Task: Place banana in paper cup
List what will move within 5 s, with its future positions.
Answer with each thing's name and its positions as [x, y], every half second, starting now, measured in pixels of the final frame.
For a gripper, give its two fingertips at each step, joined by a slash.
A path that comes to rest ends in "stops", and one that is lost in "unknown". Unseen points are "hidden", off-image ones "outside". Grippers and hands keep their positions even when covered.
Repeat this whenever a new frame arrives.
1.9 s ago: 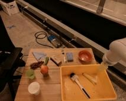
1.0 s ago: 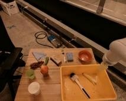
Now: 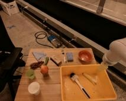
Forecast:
robot's right gripper: [99, 70]/[104, 59] [99, 70]/[104, 59] [94, 75]/[98, 64] [93, 77]/[96, 65] [91, 79]/[95, 69] [89, 82]/[93, 72] [87, 81]/[92, 72] [86, 81]/[91, 72] [84, 82]/[90, 74] [84, 82]/[89, 74] [83, 81]/[88, 74]

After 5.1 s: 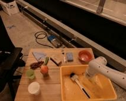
yellow banana: [90, 79] [90, 80] [92, 79] [95, 76] [94, 66] [82, 59] [81, 59] [76, 58] [62, 61] [49, 69] [48, 71]
robot's right gripper: [83, 81]/[88, 74] [84, 79]/[86, 76] [86, 77]/[86, 76] [89, 73]/[89, 72] [88, 64]/[88, 63] [76, 55]/[76, 55] [75, 55]/[76, 55] [71, 55]/[71, 54] [56, 57]/[56, 57] [45, 67]/[45, 66] [44, 68]/[44, 67]

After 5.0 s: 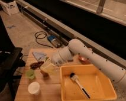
yellow banana: [48, 71] [44, 73] [39, 78] [33, 82] [28, 86] [27, 86] [28, 87] [27, 87] [28, 87] [30, 86] [32, 85]
robot's right gripper: [44, 68]/[44, 67] [40, 70]/[40, 70] [34, 74]/[34, 73] [27, 78]/[27, 77] [22, 83]/[22, 82] [21, 84]/[21, 82] [22, 84]/[22, 83] [22, 84]/[22, 83] [22, 83]/[22, 82] [23, 86]/[24, 78] [26, 89]/[29, 74]

